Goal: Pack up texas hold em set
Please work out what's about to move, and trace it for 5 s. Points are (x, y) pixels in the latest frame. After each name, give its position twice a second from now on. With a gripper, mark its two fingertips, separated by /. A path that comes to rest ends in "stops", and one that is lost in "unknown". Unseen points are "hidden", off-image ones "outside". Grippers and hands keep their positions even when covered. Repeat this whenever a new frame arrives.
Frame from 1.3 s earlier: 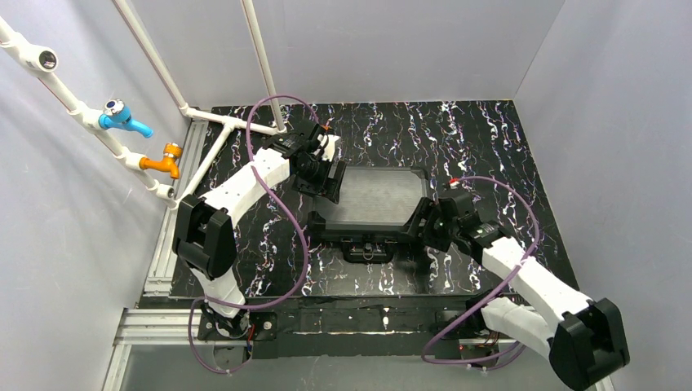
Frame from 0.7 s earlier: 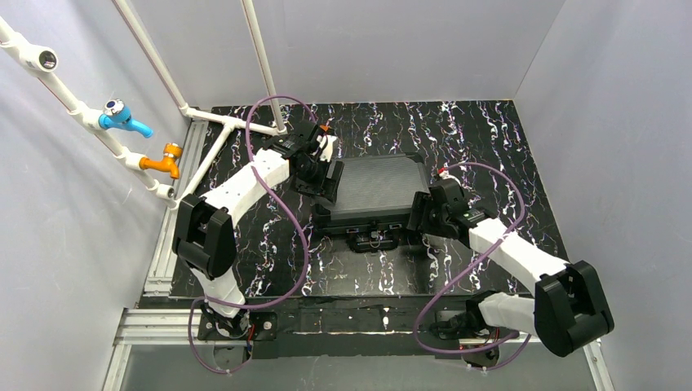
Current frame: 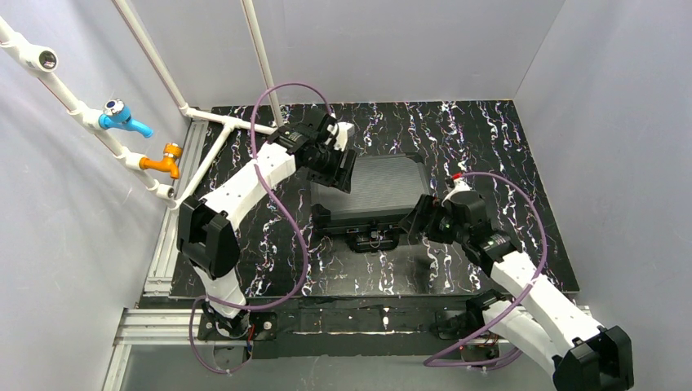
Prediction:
left gripper: (347, 193)/(353, 168) (348, 202)/(353, 185) (342, 209)/(347, 202) (340, 210)/(345, 206) (338, 210)/(343, 207) (336, 211)/(342, 208) stops
right gripper: (401, 228)/(419, 202) (400, 240)/(414, 223) (388, 252)/(396, 244) (382, 255)/(389, 248) (384, 258)/(388, 253) (380, 257)/(385, 251) (378, 253)/(383, 247) (376, 248)/(381, 242) (372, 241)/(377, 235) (371, 236)/(376, 231) (372, 233)/(377, 228)

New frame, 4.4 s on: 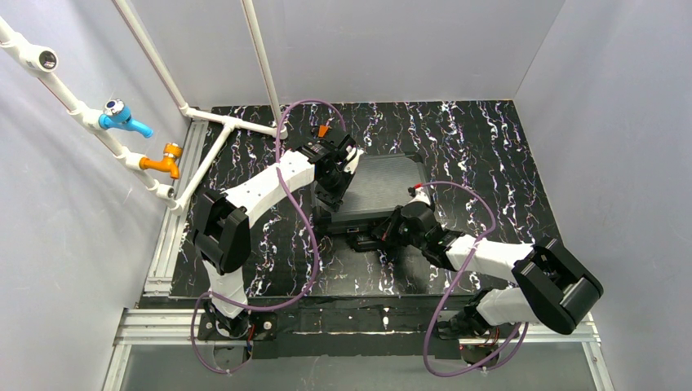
left gripper: (332, 212)/(337, 210) (331, 212)/(337, 210) (331, 212)/(336, 210) (330, 211)/(335, 210) (330, 211)/(335, 210) (330, 211)/(335, 210) (330, 211)/(335, 210) (330, 211)/(335, 210) (329, 211)/(335, 210) (323, 211)/(330, 209) (323, 210)/(340, 176)
right gripper: (371, 237)/(376, 231) (371, 234)/(377, 228) (371, 230)/(377, 225) (368, 222)/(373, 217) (374, 206)/(379, 202) (381, 229)/(385, 223) (375, 237)/(379, 232) (369, 235)/(373, 229) (370, 236)/(374, 230) (380, 226)/(375, 212) (382, 225)/(376, 207)

